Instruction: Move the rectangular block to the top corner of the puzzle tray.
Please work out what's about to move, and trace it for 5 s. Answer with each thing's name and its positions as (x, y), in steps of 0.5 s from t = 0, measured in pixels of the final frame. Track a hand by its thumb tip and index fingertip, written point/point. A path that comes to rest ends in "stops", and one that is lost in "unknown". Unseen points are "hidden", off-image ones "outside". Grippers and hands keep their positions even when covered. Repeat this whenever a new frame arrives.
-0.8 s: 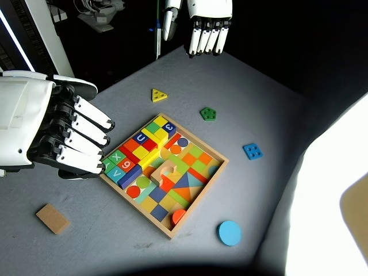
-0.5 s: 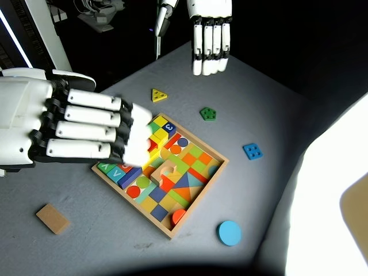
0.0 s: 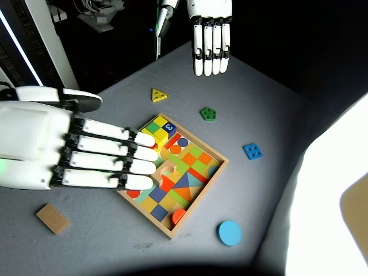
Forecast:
wooden block with arch cutout: (163, 172) (163, 172) hidden hidden hidden (167, 182) (172, 196) (174, 206) (174, 211) stops
left robot hand: (101, 101)/(154, 141) (126, 122)/(147, 160) (136, 121)/(156, 156) (145, 131)/(161, 162) (147, 133)/(164, 164) (148, 140)/(170, 175) (151, 157)/(174, 192) (153, 167)/(176, 203) (153, 172)/(176, 208) (154, 174)/(177, 211) (158, 172)/(180, 213)

